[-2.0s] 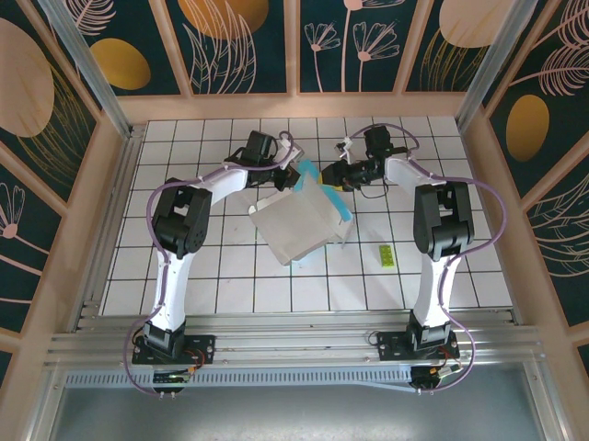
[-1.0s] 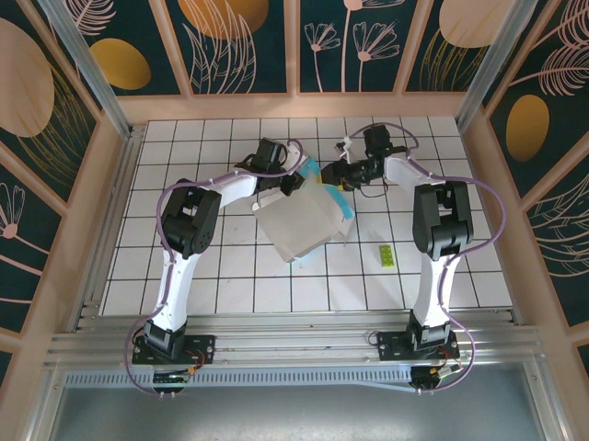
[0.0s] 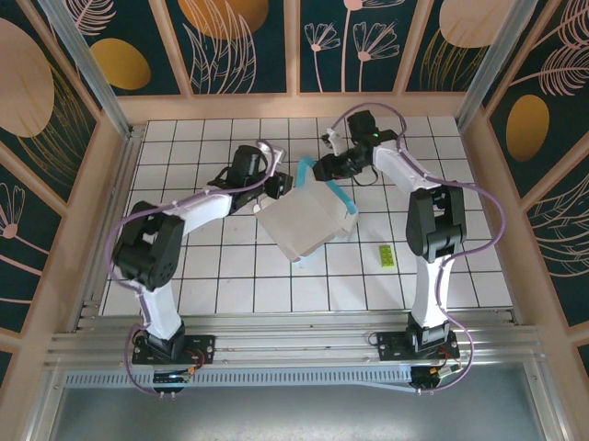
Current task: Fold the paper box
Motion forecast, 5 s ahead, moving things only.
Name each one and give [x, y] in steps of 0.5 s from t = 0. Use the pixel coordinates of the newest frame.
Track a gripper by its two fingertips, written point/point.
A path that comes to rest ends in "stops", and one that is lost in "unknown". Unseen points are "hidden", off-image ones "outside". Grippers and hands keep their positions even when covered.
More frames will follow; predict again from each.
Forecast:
blue and white paper box: [305, 213] [303, 213] [305, 213] [305, 213] [303, 211] [297, 204] [294, 202] [291, 199] stops
robot's left gripper: [281, 176]/[290, 180] [261, 168]/[271, 168] [260, 165]/[269, 164] [259, 176]/[269, 176] [258, 178]/[268, 179] [250, 175]/[260, 176] [233, 169]/[244, 166] [234, 174]/[244, 170] [233, 161]/[244, 155] [240, 166]/[249, 159] [248, 166]/[255, 160]
robot's right gripper: [314, 177]/[323, 176] [297, 181]/[305, 172] [312, 165]/[327, 158] [347, 193]/[379, 193] [351, 217]/[363, 216] [349, 198]/[349, 197] [338, 171]/[338, 170] [333, 174]/[346, 158] [325, 134]/[340, 139] [312, 149]/[325, 155] [313, 150]/[325, 156]

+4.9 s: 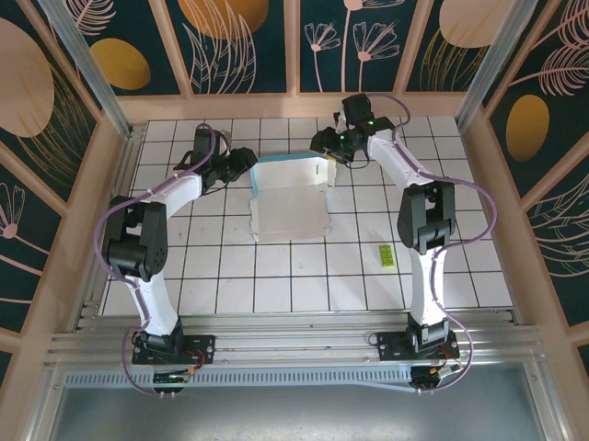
robot's right gripper: [313, 150]/[326, 156] [313, 154]/[322, 159] [312, 155]/[319, 159] [313, 156]/[319, 159] [325, 167]/[334, 172] [323, 191]/[334, 197] [323, 188]/[334, 193] [323, 185]/[330, 188] [313, 186]/[317, 188] [313, 186]/[322, 188] [335, 173]/[353, 172]

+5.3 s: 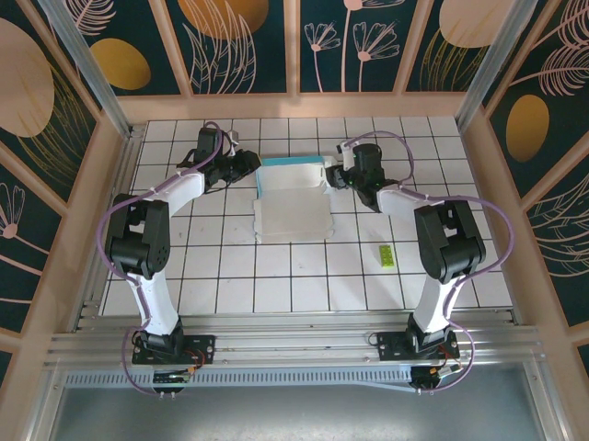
blue and white paper box: [294, 199] [294, 199] [293, 198] [291, 199] [285, 200] [283, 201] [282, 201] stops
robot's left gripper: [254, 167]/[259, 164] [254, 166]/[259, 163] [255, 166]/[260, 163] [252, 168]/[260, 163] [236, 173]/[247, 168] [311, 215]/[311, 215] [322, 215]/[322, 215] [321, 217]/[321, 217] [321, 217]/[321, 217] [316, 212]/[317, 212] [297, 200]/[300, 199]
robot's right gripper: [330, 170]/[345, 166] [331, 170]/[333, 170] [323, 172]/[326, 172] [325, 172]/[327, 172] [322, 175]/[323, 175] [325, 176]/[326, 176] [324, 176]/[325, 176] [319, 179]/[321, 179] [315, 181]/[316, 181] stops

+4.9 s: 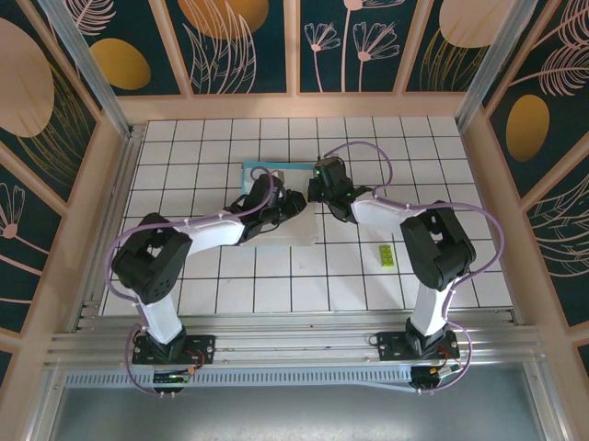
robot's left gripper: [300, 203]/[304, 201] [280, 225]/[281, 224] [285, 228]/[285, 228] [285, 227]/[286, 227] [287, 227]/[287, 227] [287, 226]/[287, 226] [288, 226]/[288, 226] [287, 226]/[287, 226] [288, 226]/[288, 226] [279, 198]/[283, 197] [245, 140]/[255, 139]
robot's right gripper: [317, 185]/[318, 185] [317, 185]/[318, 185] [311, 185]/[312, 185] [299, 197]/[314, 199] [335, 169]/[354, 165] [330, 174]/[338, 166] [315, 181]/[320, 173] [309, 182]/[316, 172] [300, 187]/[305, 177] [301, 182]/[305, 175] [301, 181]/[305, 175]

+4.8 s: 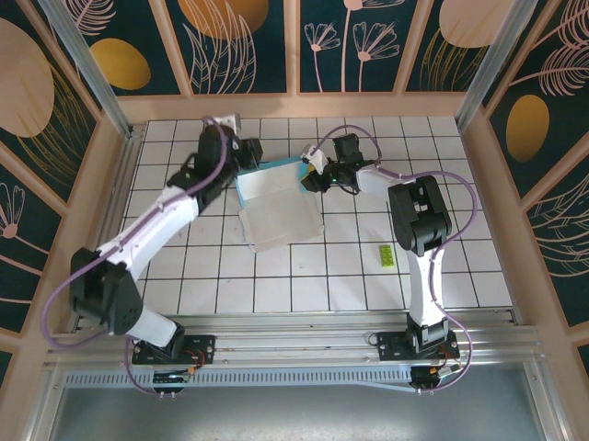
blue and white paper box: [279, 204] [279, 204] [278, 203] [279, 203] [285, 201] [290, 198] [294, 196] [298, 193] [299, 193] [302, 202] [305, 208]
robot's left gripper: [247, 146]/[256, 145] [254, 163]/[263, 162] [255, 163]/[264, 164] [257, 163]/[264, 164] [261, 165]/[267, 166] [262, 167]/[267, 168] [261, 169]/[267, 170] [261, 171]/[266, 171] [245, 162]/[258, 162] [218, 168]/[233, 165] [223, 183]/[236, 179]
robot's right gripper: [301, 181]/[305, 175] [301, 181]/[304, 176] [299, 183]/[304, 176] [299, 180]/[303, 174] [296, 174]/[300, 170] [294, 169]/[297, 166] [291, 165]/[293, 164] [286, 161]/[287, 161] [288, 166]/[288, 166] [288, 175]/[288, 175] [283, 200]/[283, 200]

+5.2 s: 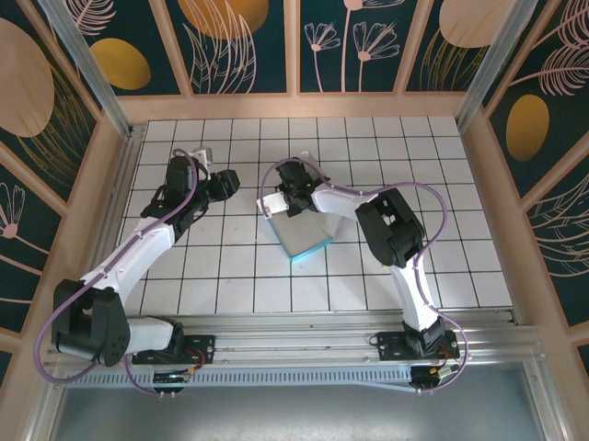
blue and white paper box: [305, 208] [306, 210] [306, 210] [306, 210] [306, 209] [297, 192] [294, 180] stops
robot's left gripper: [221, 180]/[235, 176] [214, 178]/[228, 174] [236, 174]/[247, 179] [264, 217]/[272, 230] [244, 201]/[259, 214] [228, 194]/[253, 212] [223, 190]/[251, 210] [232, 193]/[259, 215] [238, 196]/[263, 219] [252, 203]/[271, 230] [265, 217]/[275, 249]
robot's right gripper: [283, 201]/[282, 198] [273, 199]/[271, 189] [289, 185]/[300, 184] [306, 242]/[322, 256] [310, 248]/[320, 258] [329, 219]/[330, 219] [319, 195]/[331, 195] [357, 220]/[389, 228] [374, 252]/[400, 262] [383, 254]/[390, 257] [333, 207]/[340, 209]

